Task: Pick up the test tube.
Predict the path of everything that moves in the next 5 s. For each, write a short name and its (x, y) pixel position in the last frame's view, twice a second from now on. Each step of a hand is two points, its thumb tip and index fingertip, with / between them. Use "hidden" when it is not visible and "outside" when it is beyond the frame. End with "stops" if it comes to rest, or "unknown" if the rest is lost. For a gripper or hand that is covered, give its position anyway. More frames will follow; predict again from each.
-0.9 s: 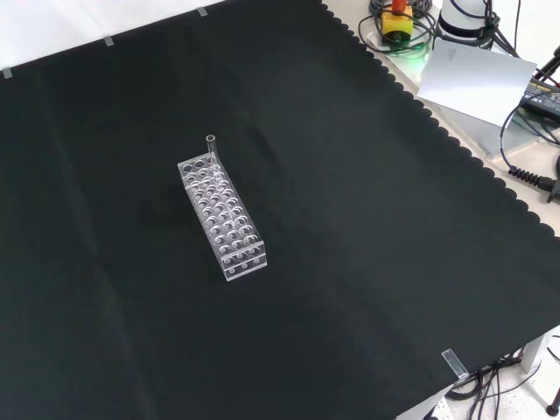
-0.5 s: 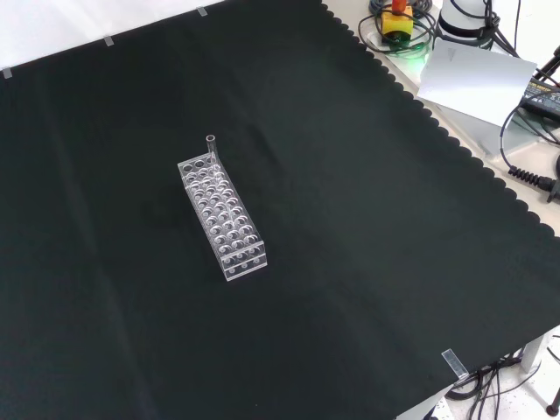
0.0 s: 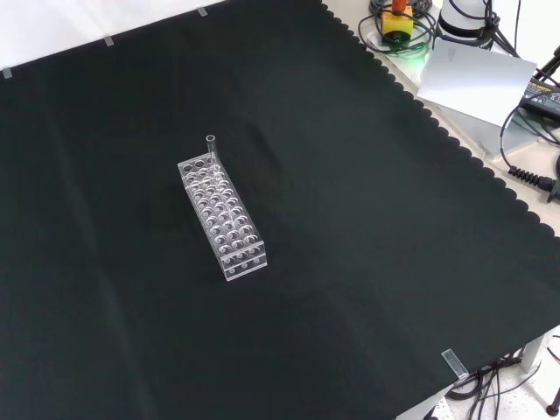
white and black robot hand: outside outside (255, 16)/(188, 0) (221, 50)/(158, 41) (219, 84)/(161, 86) (225, 109)/(173, 114) (237, 127)/(185, 138) (242, 130)/(190, 142) (236, 138)/(186, 149) (235, 144)/(191, 153) (234, 149)/(196, 157)

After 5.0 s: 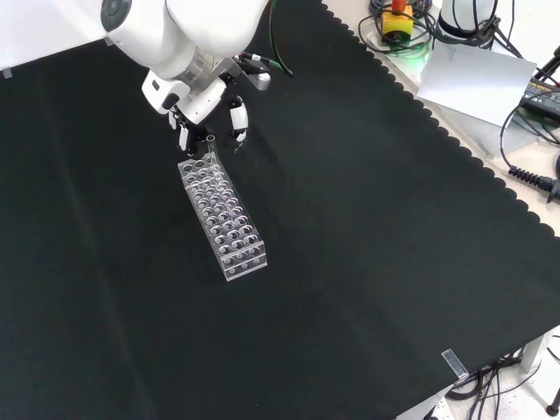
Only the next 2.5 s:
clear test tube: (214, 159) (214, 160) (214, 161) (212, 162) (209, 152) (204, 135)
white and black robot hand: (234, 149)/(196, 157) (228, 152)/(199, 158) (223, 155)/(202, 159) (221, 156)/(200, 158) (218, 147)/(196, 147) (213, 130)/(193, 128)

